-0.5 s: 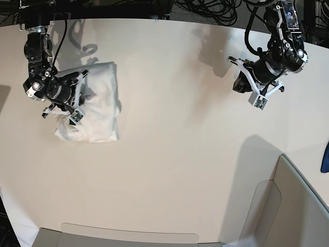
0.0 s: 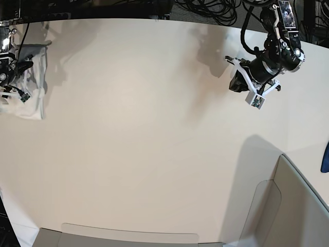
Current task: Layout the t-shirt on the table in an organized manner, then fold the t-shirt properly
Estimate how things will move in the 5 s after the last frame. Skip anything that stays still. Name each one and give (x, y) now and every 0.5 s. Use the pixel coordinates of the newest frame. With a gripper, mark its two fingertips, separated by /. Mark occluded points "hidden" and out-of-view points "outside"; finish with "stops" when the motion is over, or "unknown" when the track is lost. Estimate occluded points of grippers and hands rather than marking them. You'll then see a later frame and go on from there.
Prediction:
robot's left gripper: (210, 88)/(209, 87) (202, 86)/(200, 85) (201, 86)/(200, 85) (203, 88)/(201, 87) (204, 70)/(202, 69) (206, 44)/(204, 42) (223, 44)/(222, 43) (215, 23)/(214, 21) (193, 6)/(192, 5) (189, 0)/(187, 1) (193, 6)/(192, 6)
robot's right gripper: (15, 82)/(15, 82) (9, 81)/(9, 81) outside (62, 121)/(62, 121) (79, 101)/(79, 101) (71, 63)/(71, 63) (90, 35)/(90, 35) (111, 2)/(111, 2) outside outside outside

